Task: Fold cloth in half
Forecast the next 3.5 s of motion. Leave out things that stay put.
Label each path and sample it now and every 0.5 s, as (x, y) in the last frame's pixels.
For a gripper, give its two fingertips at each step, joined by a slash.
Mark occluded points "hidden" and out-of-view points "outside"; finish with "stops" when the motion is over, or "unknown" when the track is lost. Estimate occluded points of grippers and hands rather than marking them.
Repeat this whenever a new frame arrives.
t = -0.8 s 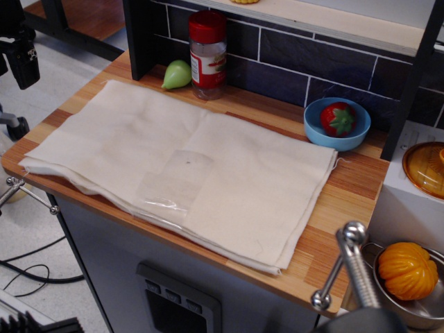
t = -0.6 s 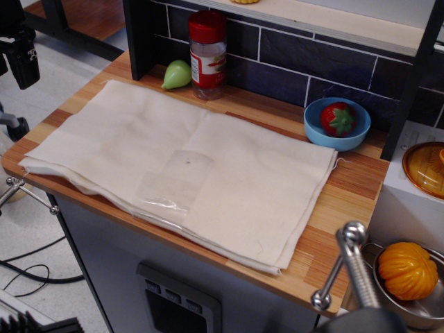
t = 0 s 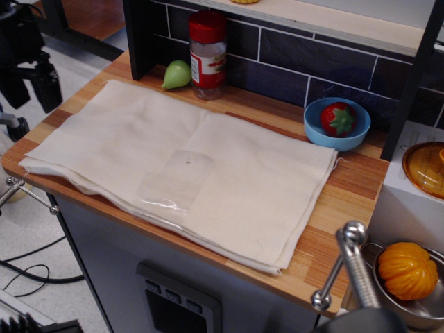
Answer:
cream cloth: (190, 170) (190, 170) (190, 170) (190, 169) (192, 169) (201, 170) (231, 181) (247, 184)
black robot gripper: (19, 105)/(51, 110) (43, 115)/(75, 121) (61, 120)/(86, 127) (68, 120)/(79, 126) (81, 109)/(92, 115) (121, 88)/(132, 94) (198, 104)/(211, 109) (260, 121)/(272, 124)

